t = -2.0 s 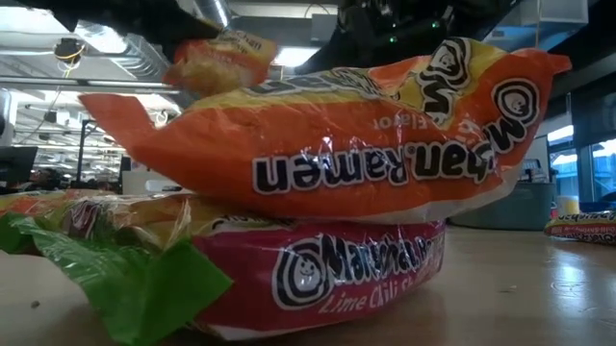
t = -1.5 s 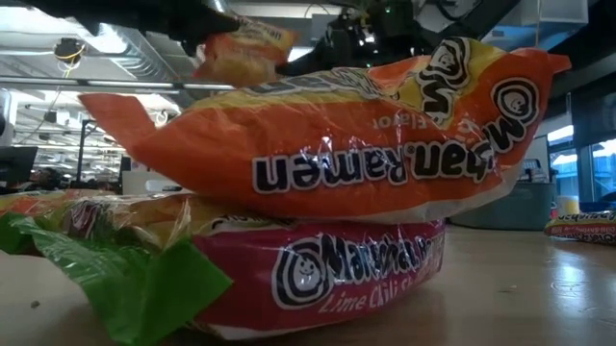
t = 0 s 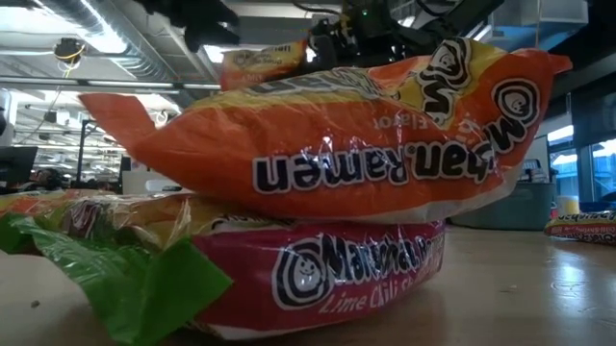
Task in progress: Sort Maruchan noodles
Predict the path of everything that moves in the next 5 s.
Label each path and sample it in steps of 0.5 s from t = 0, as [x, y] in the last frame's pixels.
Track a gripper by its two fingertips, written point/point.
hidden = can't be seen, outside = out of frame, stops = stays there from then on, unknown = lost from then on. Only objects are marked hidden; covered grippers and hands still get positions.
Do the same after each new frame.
orange and yellow ramen packet: [263, 74] [260, 83] [260, 93] [255, 102] [236, 108] hidden hidden hidden hidden hidden hidden
robot's left gripper: [240, 41]/[239, 23] [266, 69]/[265, 50] [266, 96]/[266, 80] [263, 95]/[263, 88] [235, 101]/[235, 100] [196, 119]/[196, 119] [179, 154]/[179, 154] [192, 159]/[192, 160] [205, 148]/[205, 148] [187, 163]/[187, 163] [177, 180]/[177, 181]
robot's right gripper: [263, 79]/[264, 84] [261, 88]/[262, 93] [262, 90]/[262, 95] [262, 85]/[262, 95] [299, 88]/[301, 94] [314, 113]/[312, 120] [316, 120]/[314, 126] stops

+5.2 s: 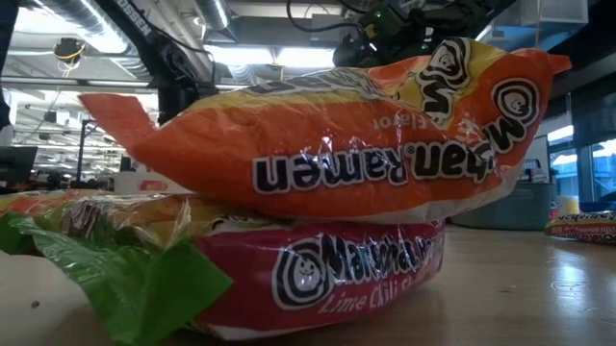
orange and yellow ramen packet: [53, 211] [53, 211] [53, 211] [53, 211] [53, 211] [59, 210] [79, 208] hidden hidden hidden [164, 210]
robot's left gripper: [177, 185]/[177, 185] [180, 180]/[180, 184] [193, 152]/[195, 156] [233, 117]/[233, 110] [144, 177]/[149, 174] [56, 187]/[63, 195] [145, 208]/[142, 206] [165, 137]/[162, 125] [187, 138]/[193, 129] [140, 195]/[145, 191] [152, 218]/[156, 193]
robot's right gripper: [315, 117]/[313, 125] [315, 115]/[312, 123] [315, 115]/[312, 123] [314, 114]/[311, 124] [308, 103]/[304, 114] [310, 98]/[304, 113] [315, 88]/[306, 107] [290, 68]/[287, 92] [260, 126]/[261, 145] [220, 137]/[225, 156] [208, 176]/[215, 186]

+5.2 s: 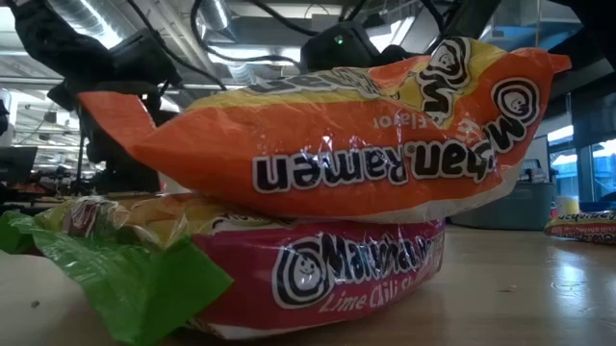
orange and yellow ramen packet: [164, 210] [160, 208] [156, 206] [162, 196] [175, 182] [183, 174] hidden hidden hidden hidden hidden
robot's left gripper: [151, 218]/[157, 191] [168, 206]/[180, 174] [170, 224]/[185, 190] [179, 225]/[188, 203] [193, 209]/[191, 201] [219, 124]/[216, 123] [180, 100]/[178, 102] [175, 149]/[172, 151] [171, 171]/[168, 172] [176, 177]/[172, 181] [193, 142]/[191, 146]
robot's right gripper: [224, 208]/[230, 209] [227, 223]/[233, 219] [225, 220]/[231, 217] [228, 221]/[233, 218] [286, 136]/[278, 132] [353, 47]/[343, 56] [363, 91]/[354, 98] [372, 111]/[362, 116] [372, 118]/[362, 122] [377, 111]/[363, 119] [376, 110]/[362, 118]

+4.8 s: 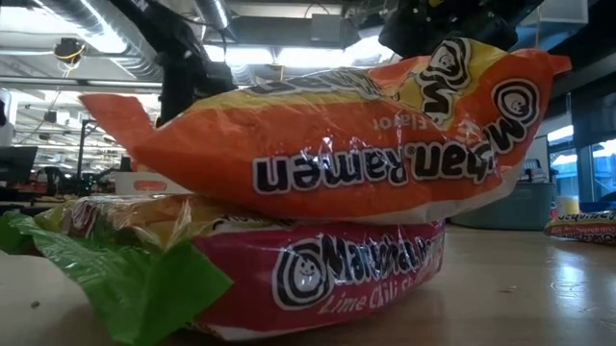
robot's left gripper: [177, 162]/[171, 168] [231, 106]/[234, 98] [256, 108]/[252, 89] [241, 91]/[235, 68] [235, 52]/[227, 20] [229, 49]/[221, 15] [231, 51]/[223, 19] [232, 52]/[225, 21] [259, 30]/outside [263, 48]/[256, 10] [271, 65]/[266, 37]
robot's right gripper: [377, 111]/[363, 119] [364, 97]/[355, 110] [383, 63]/[369, 93] outside outside outside outside [600, 149]/[598, 150] outside outside [416, 221]/[415, 220]

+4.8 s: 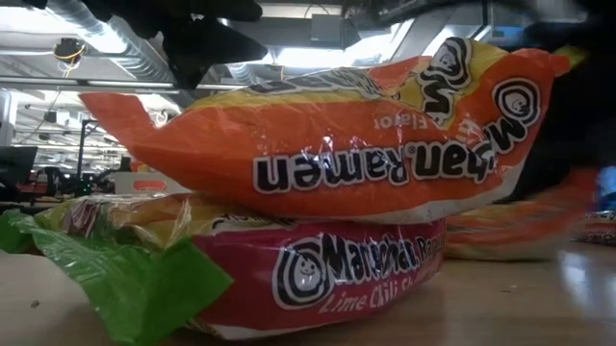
orange and yellow ramen packet: [500, 227] [439, 218] [411, 215] [403, 215] [404, 215] [404, 214] [400, 213] [390, 212] hidden hidden hidden
robot's left gripper: [266, 52]/[261, 17] [281, 89]/[280, 71] [323, 207]/[330, 202] [301, 220]/[314, 220] [337, 155]/[345, 146] [334, 232]/[344, 233] [336, 248]/[347, 250] [336, 247]/[347, 250] [323, 221]/[331, 222] [307, 118]/[314, 110] [337, 91]/[346, 51]
robot's right gripper: [484, 229]/[482, 227] [393, 166]/[392, 165] [419, 208]/[419, 208] [454, 215]/[453, 216] [424, 173]/[424, 179] [409, 188]/[415, 222] [394, 197]/[404, 238] [376, 196]/[385, 231] [377, 192]/[377, 197] [364, 156]/[363, 157] [353, 140]/[351, 140]

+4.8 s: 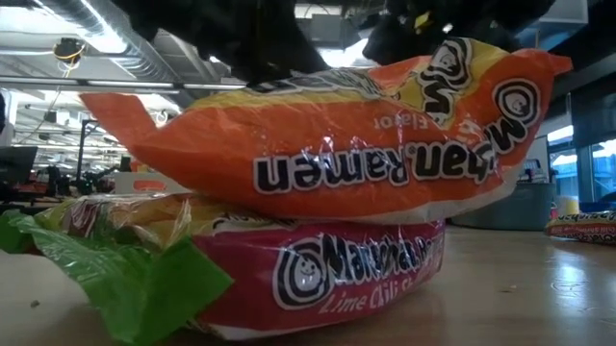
orange and yellow ramen packet: hidden hidden hidden hidden hidden hidden [258, 113] [213, 112] [211, 101] [239, 83] [267, 66]
robot's left gripper: [325, 102]/[335, 76] [337, 95]/[349, 66] [362, 127]/[372, 94] [348, 148]/[357, 126] [355, 139]/[358, 132] [351, 116]/[351, 115] [281, 94]/[281, 94] [218, 94]/[218, 94] [189, 113]/[189, 113] [233, 66]/[233, 66] [273, 41]/[273, 41]
robot's right gripper: [353, 143]/[352, 143] [356, 142]/[354, 142] [355, 143]/[354, 143] [355, 143]/[353, 143] [357, 138]/[351, 140] [392, 108]/[378, 116] [398, 104]/[391, 107] [369, 118]/[368, 122] [369, 119]/[368, 125] [350, 80]/[352, 96] [314, 56]/[314, 90]

